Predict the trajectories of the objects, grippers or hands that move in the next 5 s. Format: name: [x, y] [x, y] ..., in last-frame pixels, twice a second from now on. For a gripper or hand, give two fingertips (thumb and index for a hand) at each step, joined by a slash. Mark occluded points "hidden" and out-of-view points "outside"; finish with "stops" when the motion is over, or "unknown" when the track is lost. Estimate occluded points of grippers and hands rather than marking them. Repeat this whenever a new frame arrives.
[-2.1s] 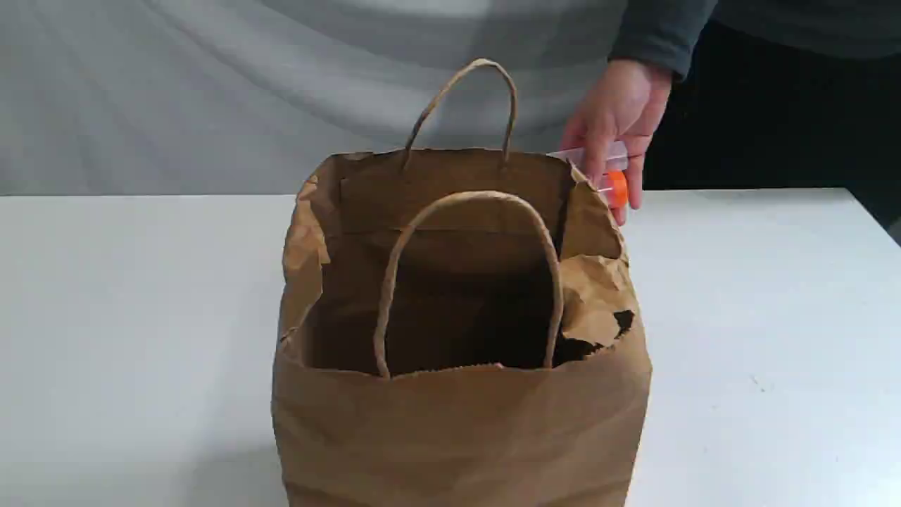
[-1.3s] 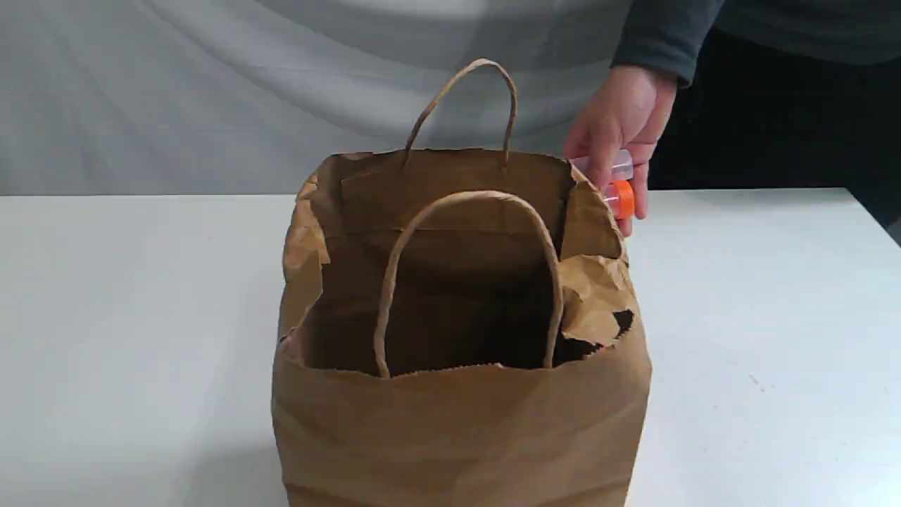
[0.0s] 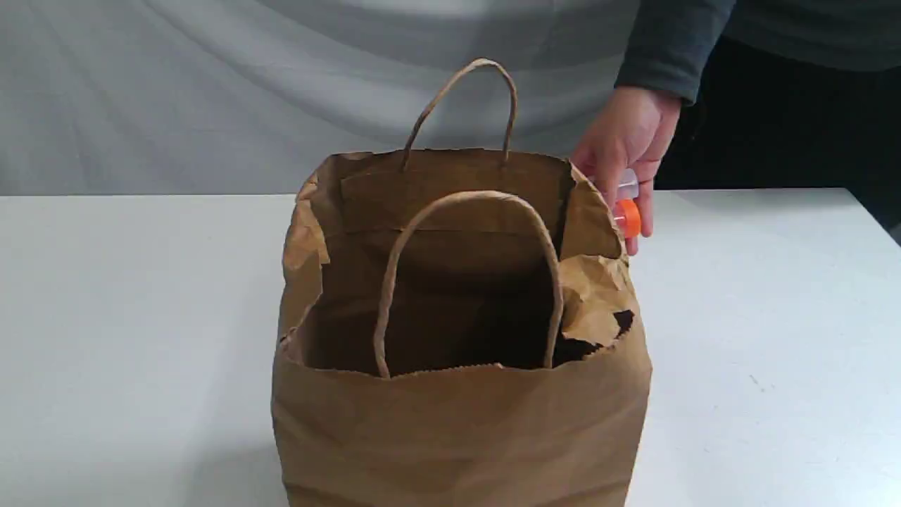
clear container with orange cap: [600, 206] [593, 201] [587, 197] stops
person's hand: [607, 213]/[574, 199] [598, 207]/[570, 194] [592, 201]/[565, 190] stops
robot's left gripper: outside outside [74, 237]/[74, 237] [279, 303]/[281, 340] [394, 241]/[449, 334] [438, 295]/[449, 311] [446, 306]/[446, 306] stops
robot's right gripper: outside outside outside outside outside outside outside outside outside [538, 158]/[583, 136] [535, 136]/[582, 109]

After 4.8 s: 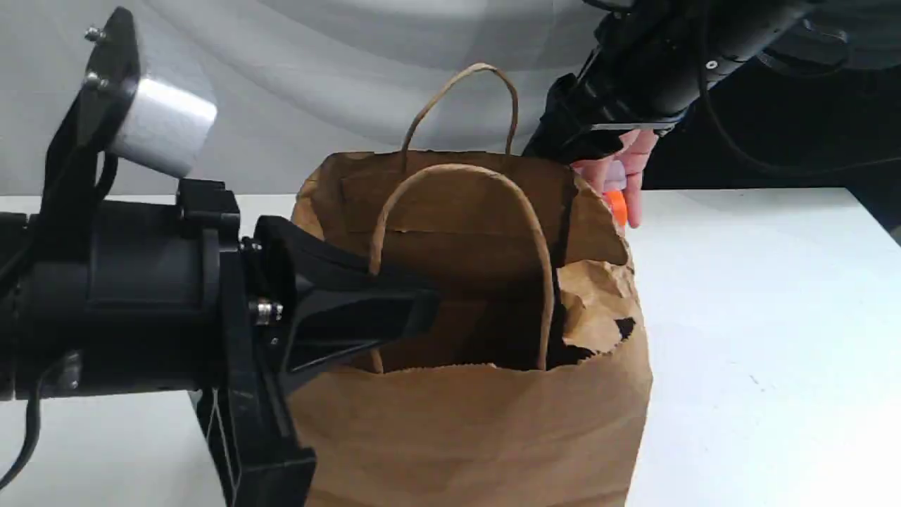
brown paper bag: [465, 345] [465, 345] [465, 345] [441, 350] [417, 355] [393, 361] [389, 359] [389, 361] [407, 342] [434, 283] [424, 303]
clear container with orange cap: [586, 197] [579, 186] [570, 179] [517, 127] [463, 75] [410, 23] [444, 183] hidden hidden hidden hidden
person's hand: [594, 201]/[567, 189] [584, 190]/[560, 179] [576, 180]/[553, 170] [528, 129]/[496, 131] [481, 77]/[439, 91] [434, 25]/[381, 51] [519, 95]/[324, 77] [456, 90]/[425, 72] [508, 86]/[491, 62] outside [673, 121]/[657, 117]
robot's left gripper: [446, 306]/[446, 306] [446, 306]/[446, 306] [446, 306]/[446, 306] [446, 306]/[446, 306] [486, 198]/[486, 198] [508, 139]/[508, 139] [504, 129]/[504, 129] [502, 135]/[502, 135] [451, 169]/[451, 169] [405, 200]/[405, 200] [394, 198]/[394, 198]
robot's right gripper: [529, 169]/[575, 144] [551, 148]/[596, 120] [500, 188]/[541, 157] [509, 191]/[513, 189] [504, 175]/[505, 175] [488, 233]/[489, 234] [487, 237]/[488, 237] [488, 236]/[489, 237] [514, 203]/[515, 203] [514, 138]/[515, 138] [503, 171]/[504, 171]

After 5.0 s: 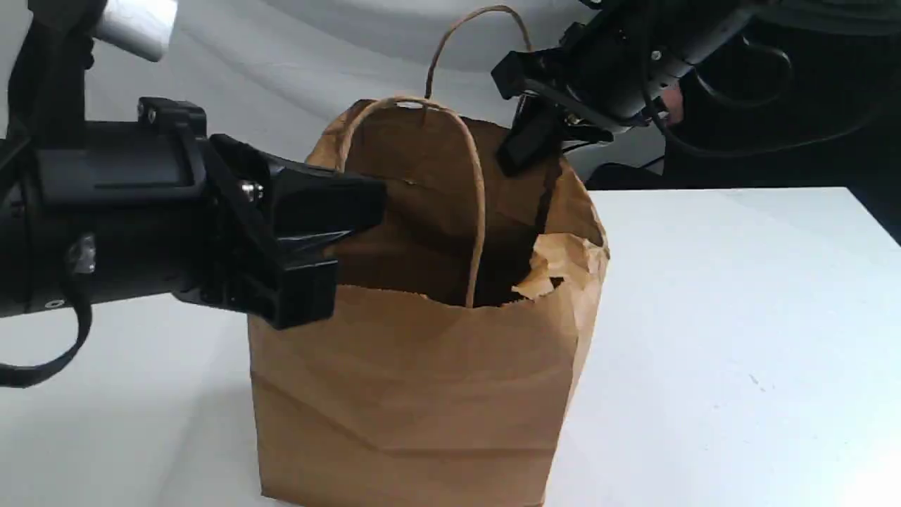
brown paper bag: [424, 303] [404, 310] stops
person's hand: [673, 121]/[657, 117] [736, 117]/[708, 107] outside outside outside outside outside outside outside outside outside
robot's left gripper: [394, 198]/[394, 198] [378, 188]/[408, 202] [355, 171]/[407, 194] [327, 198]/[375, 219] [206, 223]/[218, 231] outside outside stops
robot's right gripper: [503, 171]/[504, 171] [490, 170]/[515, 172] [480, 167]/[525, 170] [542, 105]/[593, 99] [628, 99]/[628, 99] [755, 115]/[755, 115] [817, 150]/[817, 150] [817, 150]/[817, 150] outside outside outside

